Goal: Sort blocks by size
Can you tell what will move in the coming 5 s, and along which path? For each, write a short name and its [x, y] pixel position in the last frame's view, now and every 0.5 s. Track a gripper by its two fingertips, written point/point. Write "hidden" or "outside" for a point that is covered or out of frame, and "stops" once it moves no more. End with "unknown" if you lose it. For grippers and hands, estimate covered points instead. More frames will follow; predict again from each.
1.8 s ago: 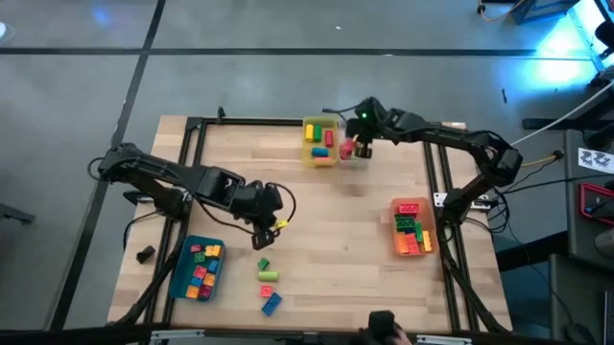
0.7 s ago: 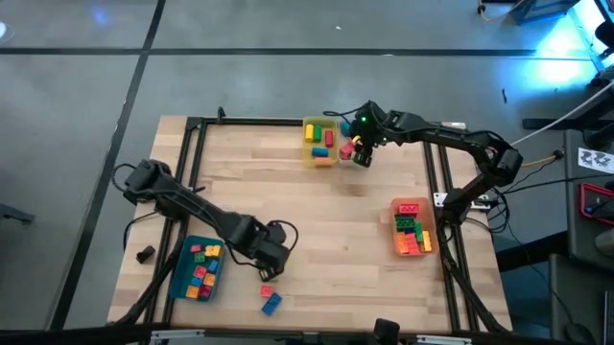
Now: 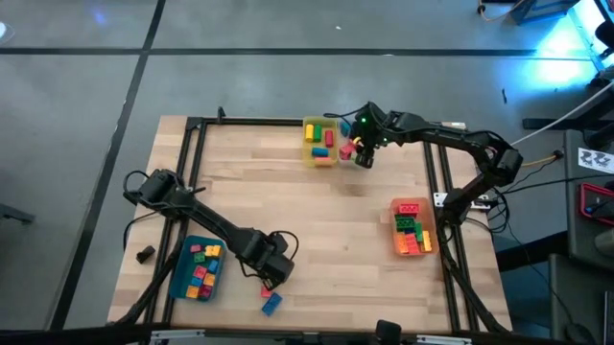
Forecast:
robot's left gripper: [263, 257]/[268, 265] [263, 257]/[268, 265] [265, 258]/[267, 262] [267, 245]/[269, 249] [217, 251]/[220, 255] [198, 256]/[205, 262] [236, 267]/[242, 275] [274, 266]/[276, 277] [267, 268]/[267, 279] [264, 271]/[264, 281] [270, 265]/[270, 271]
robot's right gripper: [357, 149]/[360, 139] [358, 151]/[361, 141] [357, 154]/[360, 144] [350, 165]/[351, 155] [328, 209]/[327, 198] [331, 233]/[329, 221] stops

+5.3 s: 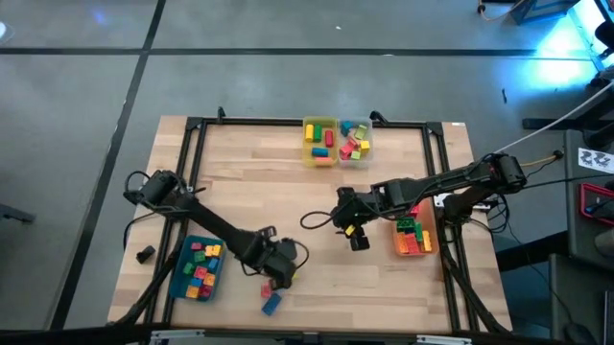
light green cylinder: hidden [345, 207] [351, 202] [358, 195] [361, 197] [362, 200] [361, 193] [358, 174] [343, 147] [323, 134] [310, 143]
robot's left gripper: [283, 255]/[285, 261] [323, 221]/[325, 227] [350, 199]/[352, 205] [355, 196]/[358, 202] [360, 197]/[362, 204] [360, 198]/[362, 206] [358, 196]/[361, 208] [341, 199]/[345, 211] [330, 212]/[333, 224] [329, 227]/[330, 240] [301, 247]/[303, 260]
robot's right gripper: [336, 233]/[333, 221] [367, 202]/[367, 189] [364, 202]/[364, 190] [360, 198]/[361, 184] [361, 202]/[360, 188] [358, 206]/[357, 193] [354, 198]/[354, 188] [347, 182]/[350, 172] [336, 145]/[341, 137] [315, 133]/[320, 124] [317, 139]/[322, 130]

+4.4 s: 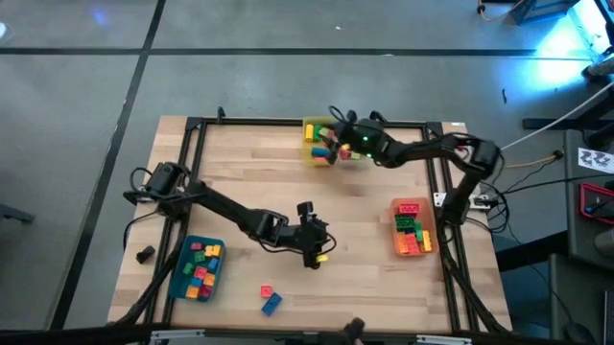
light green cylinder: [326, 132] [311, 143] stops
robot's left gripper: [329, 224]/[331, 237] [311, 240]/[313, 253] [277, 276]/[277, 290] [265, 280]/[266, 294] [266, 281]/[267, 294] [266, 282]/[266, 295] [266, 282]/[266, 295] [270, 284]/[271, 292] [244, 269]/[246, 277] [208, 254]/[214, 261] [208, 254]/[214, 261]
robot's right gripper: [318, 133]/[323, 125] [316, 138]/[320, 129] [327, 160]/[330, 150] [330, 193]/[330, 183] [331, 221]/[328, 210] [332, 232]/[328, 220] stops

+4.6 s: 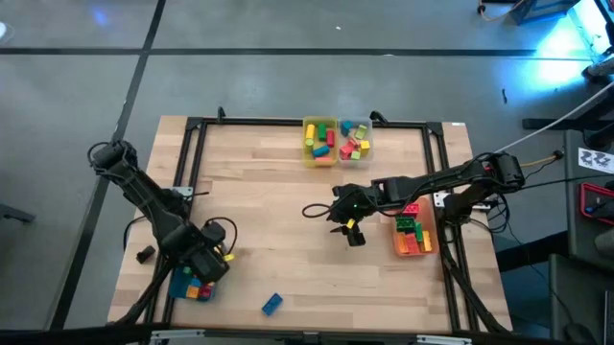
long blue brick: [272, 304] [272, 304] [272, 304] [272, 304] [272, 304] [272, 304] hidden hidden hidden hidden [323, 251]
robot's left gripper: [208, 254]/[214, 261] [208, 254]/[214, 261] [207, 255]/[218, 263] [254, 277]/[262, 285] [268, 294]/[276, 302] [267, 297]/[276, 305] [272, 300]/[280, 309] [274, 292]/[282, 301] [277, 294]/[280, 297] [290, 283]/[290, 283] [330, 241]/[330, 241]
robot's right gripper: [330, 231]/[327, 220] [330, 231]/[327, 220] [331, 232]/[328, 220] [331, 232]/[328, 220] [333, 232]/[329, 221] [334, 232]/[331, 221] [334, 232]/[331, 221] [334, 232]/[331, 221] [336, 232]/[333, 221] [353, 217]/[350, 205] [372, 211]/[372, 200]

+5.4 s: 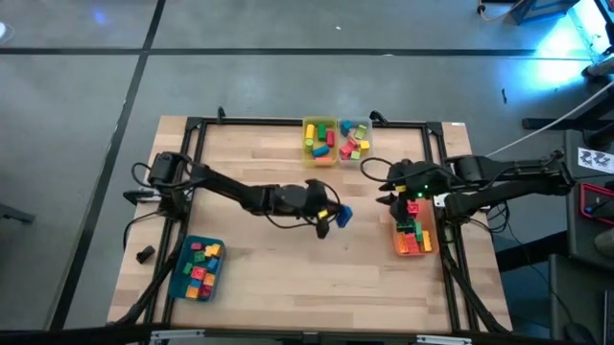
long blue brick: [343, 217] [343, 172] [344, 169] [345, 170] [347, 172] [351, 172] [360, 173] [373, 177] [385, 188] [393, 200] [395, 200]
robot's left gripper: [345, 208]/[345, 208] [341, 164]/[341, 164] [343, 163]/[343, 163] [343, 166]/[343, 166] [343, 170]/[346, 174] [339, 171]/[343, 177] [326, 189]/[329, 196] [269, 169]/[272, 176] [250, 181]/[252, 188] [240, 182]/[241, 190] [234, 188]/[234, 196]
robot's right gripper: [377, 201]/[380, 191] [357, 182]/[363, 171] [341, 176]/[348, 166] [343, 173]/[346, 167] [346, 177]/[349, 171] [349, 179]/[352, 173] [356, 175]/[359, 168] [371, 178]/[374, 171] [381, 198]/[382, 191] [393, 206]/[395, 200] [395, 206]/[397, 200]

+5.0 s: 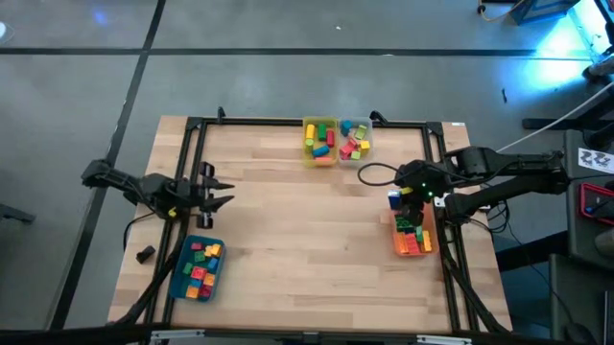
long blue brick: [395, 200] [406, 218] [415, 240] [416, 240] [412, 243] stops
robot's right gripper: [395, 206]/[397, 200] [406, 224]/[407, 217] [413, 248]/[415, 241] [419, 242]/[422, 236] [419, 244]/[423, 234] [410, 223]/[411, 209] [413, 183]/[414, 169] [379, 205]/[378, 191] [380, 192]/[380, 180] [380, 195]/[380, 184] [379, 198]/[379, 187]

